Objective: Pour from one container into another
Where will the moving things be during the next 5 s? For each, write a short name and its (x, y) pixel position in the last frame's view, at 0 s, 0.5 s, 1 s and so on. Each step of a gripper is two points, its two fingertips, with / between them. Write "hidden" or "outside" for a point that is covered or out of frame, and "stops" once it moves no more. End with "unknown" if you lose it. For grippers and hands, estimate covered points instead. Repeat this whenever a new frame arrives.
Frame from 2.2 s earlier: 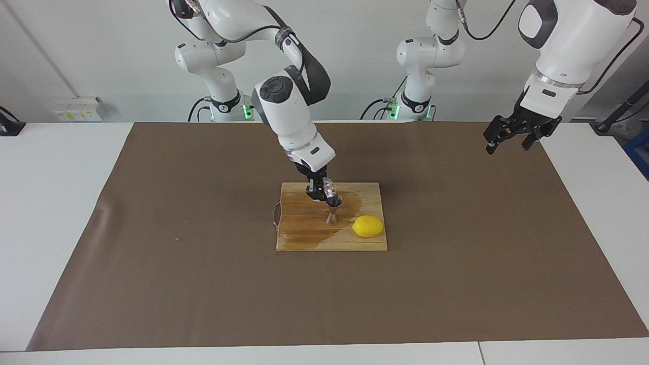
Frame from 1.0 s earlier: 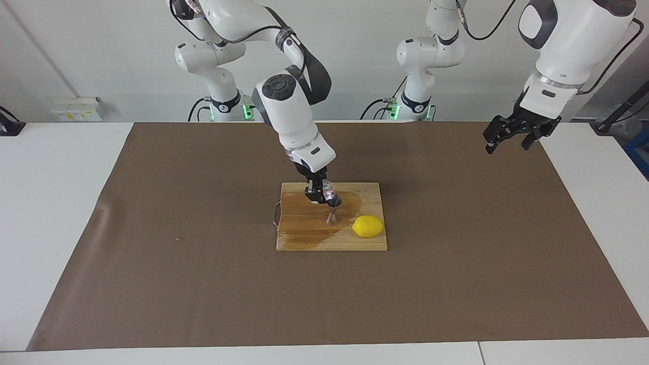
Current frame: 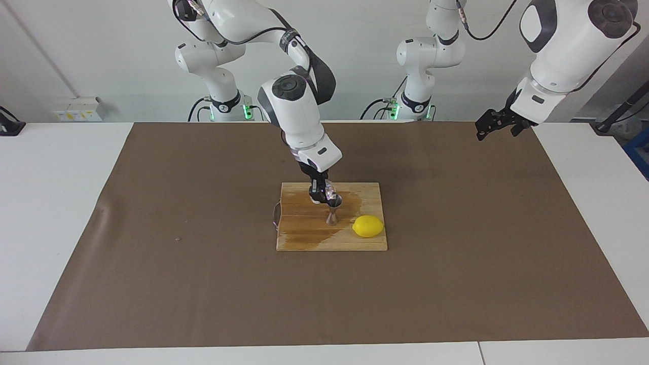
robot's left gripper: (482, 137)/(513, 133) (483, 139)/(515, 135) (490, 147)/(522, 143) stops

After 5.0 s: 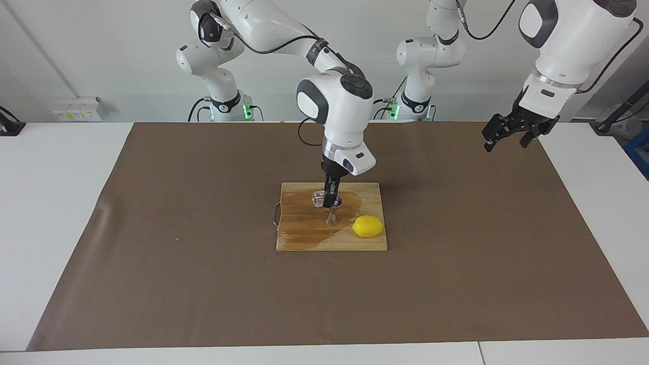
small clear glass: (324, 199) (325, 200) (328, 200) (314, 204) (218, 223) (152, 222) (159, 220) (171, 218) (166, 222) stops
robot's right gripper: (324, 207)/(326, 195) (327, 206)/(329, 195) (326, 210)/(330, 198) (268, 225)/(277, 210) (180, 238)/(191, 222) (151, 235)/(160, 220) (172, 233)/(178, 219) (171, 227)/(177, 214) (166, 232)/(173, 219) (166, 236)/(177, 212) (157, 229)/(178, 202)

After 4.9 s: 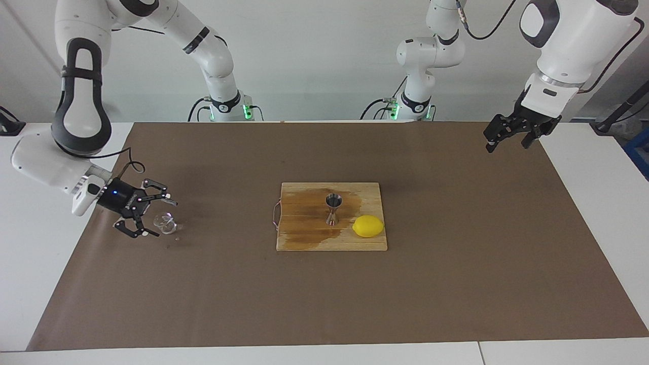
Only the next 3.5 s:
robot's right gripper: (159, 233)/(177, 204) (147, 210)/(178, 193) (137, 197)/(173, 196) (115, 174)/(153, 175) (102, 156)/(141, 160) (105, 150)/(143, 155) (108, 136)/(145, 142) (102, 121)/(139, 126)

